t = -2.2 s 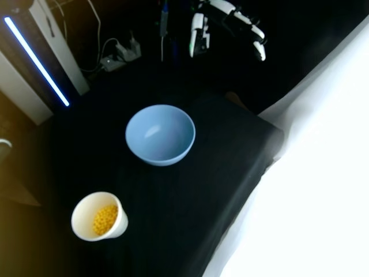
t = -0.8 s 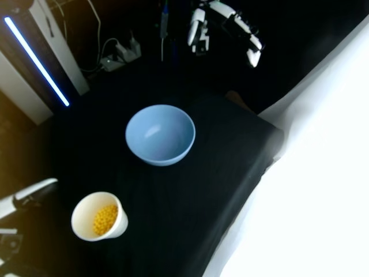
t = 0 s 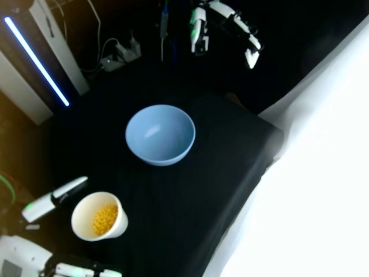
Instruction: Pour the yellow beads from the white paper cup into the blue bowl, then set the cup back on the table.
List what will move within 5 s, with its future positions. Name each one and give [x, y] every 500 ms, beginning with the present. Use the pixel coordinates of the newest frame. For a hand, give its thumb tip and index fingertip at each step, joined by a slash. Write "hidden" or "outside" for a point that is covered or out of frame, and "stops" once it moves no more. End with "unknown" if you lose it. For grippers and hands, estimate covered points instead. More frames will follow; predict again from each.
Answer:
white paper cup: [101, 217] [101, 217] [101, 217] [100, 216] [99, 211] [103, 195] [108, 184] [119, 172] [131, 158] [138, 157] [143, 148]
yellow beads: [106, 220] [106, 220] [106, 220] [106, 219] [104, 216] [105, 208] [109, 200] [118, 188] [128, 174] [139, 163] [162, 141]
left robot hand: [86, 179]/[121, 275] [97, 179]/[133, 273] [105, 181]/[138, 267] [110, 180]/[141, 241] [112, 184]/[135, 221] [114, 177]/[138, 204] [117, 170]/[142, 189] [126, 161]/[156, 178] [136, 152]/[172, 167] [143, 150]/[175, 166] [148, 144]/[178, 159]
right robot hand: [193, 51]/[251, 68] [193, 52]/[251, 69] [193, 52]/[251, 70] [193, 53]/[250, 71] [193, 53]/[250, 72] [191, 47]/[249, 72] [192, 45]/[249, 70] [191, 45]/[249, 70] [190, 44]/[249, 70] [187, 46]/[247, 73] [185, 47]/[246, 75]

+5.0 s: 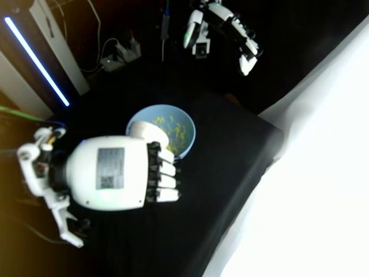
white paper cup: [143, 148] [145, 145] [146, 140] [135, 145] [111, 176] [99, 195] [95, 197] [89, 195] [81, 198] [76, 210] [86, 216]
left robot hand: [148, 144]/[178, 159] [149, 142]/[181, 156] [149, 138]/[183, 152] [139, 138]/[175, 154] [117, 160]/[150, 178] [107, 171]/[139, 194] [104, 172]/[137, 195] [106, 162]/[145, 205] [102, 152]/[152, 226] [91, 155]/[146, 247] [98, 167]/[144, 253]

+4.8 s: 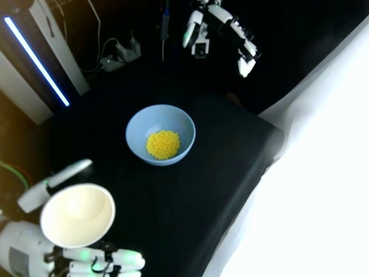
white paper cup: [77, 216] [99, 215] [101, 217] [103, 218] [102, 214] [99, 208] [105, 198] [123, 199] [139, 203] stops
left robot hand: [91, 162]/[141, 257] [107, 174]/[149, 246] [110, 179]/[148, 250] [113, 184]/[147, 254] [111, 183]/[145, 248] [107, 179]/[142, 239] [112, 170]/[150, 229] [110, 161]/[155, 226] [105, 153]/[155, 225] [97, 156]/[144, 226] [59, 148]/[87, 214]
right robot hand: [184, 47]/[244, 77] [183, 50]/[240, 80] [182, 55]/[237, 84] [181, 61]/[234, 89] [181, 62]/[233, 91] [180, 62]/[232, 91] [182, 62]/[233, 91] [182, 62]/[233, 90] [182, 61]/[233, 89] [183, 58]/[236, 87] outside

